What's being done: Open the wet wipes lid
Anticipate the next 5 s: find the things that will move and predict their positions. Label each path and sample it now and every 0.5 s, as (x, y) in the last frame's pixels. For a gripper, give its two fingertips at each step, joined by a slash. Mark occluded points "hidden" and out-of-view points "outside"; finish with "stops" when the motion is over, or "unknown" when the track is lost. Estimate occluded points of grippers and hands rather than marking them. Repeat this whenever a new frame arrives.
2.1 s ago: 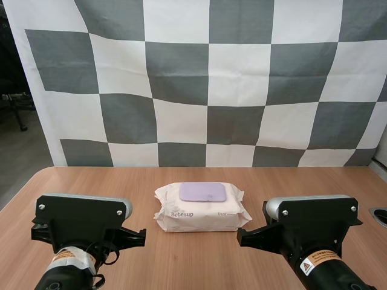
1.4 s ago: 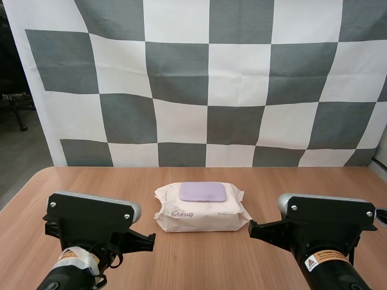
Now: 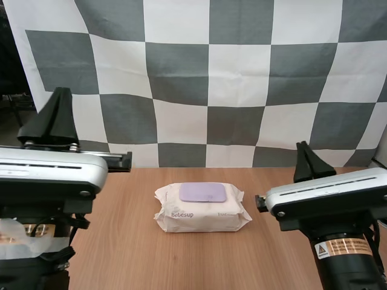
robot's left gripper: (56, 91)/(56, 91) outside outside (70, 29)/(70, 29) (103, 160)/(103, 160) (125, 164)/(125, 164) (159, 139)/(159, 139) (154, 139)/(154, 139) (130, 201)/(130, 201) (139, 208)/(141, 209) (161, 210)/(164, 212)
robot's right gripper: (306, 144)/(306, 144) (380, 31)/(380, 31) outside (346, 5)/(346, 5) (323, 93)/(323, 93) (308, 110)/(308, 110) (306, 128)/(306, 128) (308, 117)/(308, 117) (303, 115)/(303, 115) stops

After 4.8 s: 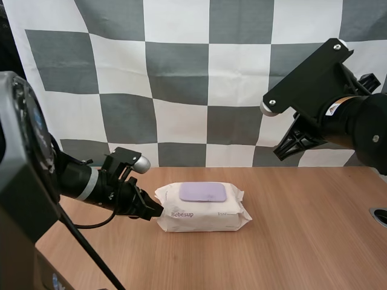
wet wipes pack: (203, 207) (203, 207) (203, 207) (203, 207) (203, 207) (205, 208) (207, 209) (209, 213) stops
robot's left gripper: (159, 210)/(162, 212) (153, 201)/(168, 211) (152, 198)/(170, 212) (158, 202)/(174, 214) (161, 200)/(177, 213) (164, 206)/(178, 218) (179, 218)/(179, 218) (183, 225)/(184, 226) stops
robot's right gripper: (303, 114)/(303, 114) (303, 114)/(303, 114) (303, 114)/(303, 114) (302, 116)/(302, 116) (302, 118)/(302, 118) (302, 120)/(302, 120) (291, 134)/(291, 134) (242, 191)/(242, 190) (219, 211)/(225, 197) (216, 216)/(223, 203) (207, 222)/(214, 207)

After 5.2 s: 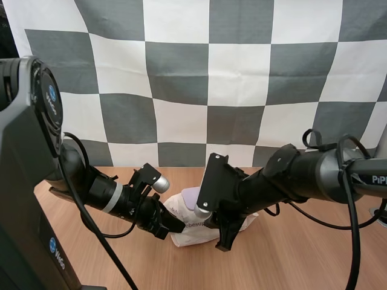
wet wipes pack: (209, 216) (208, 216) (206, 215) (206, 215) (205, 214) (203, 214) (202, 215) (201, 216) (202, 217) (203, 218) (204, 219)
purple flip lid: (206, 198) (204, 197) (202, 196) (201, 196) (200, 196) (196, 194) (193, 193) (190, 190) (187, 186) (184, 180) (182, 181)
robot's left gripper: (182, 228)/(183, 228) (182, 230)/(182, 230) (182, 230)/(182, 230) (183, 230)/(183, 230) (182, 232)/(183, 232) (182, 232)/(183, 233) (188, 240)/(188, 240) (188, 241)/(188, 241) (188, 241)/(188, 241) (187, 243)/(187, 244) (186, 246)/(186, 247)
robot's right gripper: (209, 226)/(213, 208) (217, 202)/(221, 184) (213, 209)/(217, 191) (212, 207)/(216, 192) (211, 202)/(214, 194) (212, 198)/(213, 194) (205, 191)/(206, 188) (197, 175)/(197, 175) (201, 182)/(201, 182) (193, 162)/(193, 162) (198, 173)/(198, 173)

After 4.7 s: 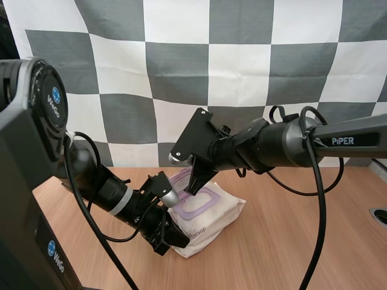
wet wipes pack: (203, 219) (204, 220) (206, 220) (205, 215) (204, 210) stops
purple flip lid: (183, 180) (181, 181) (181, 184) (193, 179) (202, 174) stops
robot's left gripper: (186, 244)/(186, 245) (185, 246)/(186, 247) (182, 244)/(183, 245) (160, 181)/(177, 197) (117, 92)/(150, 106) (97, 89)/(144, 101) (89, 143)/(130, 163) (89, 163)/(128, 180) (60, 182)/(103, 177) (73, 188)/(114, 186) (111, 197)/(148, 206)
robot's right gripper: (193, 163)/(193, 163) (199, 173)/(199, 173) (200, 171)/(200, 171) (210, 147)/(230, 129) (263, 86)/(300, 76) (366, 50)/outside (355, 48)/(355, 48) (377, 46)/(378, 46) outside outside outside

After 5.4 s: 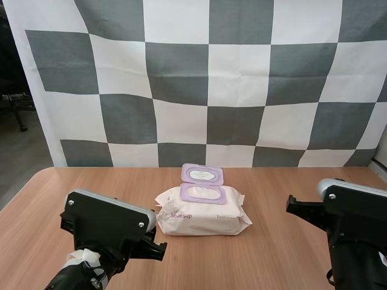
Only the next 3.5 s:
robot's left gripper: (117, 204)/(153, 215) (121, 202)/(152, 209) (130, 207)/(130, 207) (119, 207)/(119, 207) stops
robot's right gripper: (339, 185)/(340, 185) (331, 179)/(331, 179) (331, 156)/(332, 156) (287, 168)/(287, 168) (270, 207)/(270, 207) stops

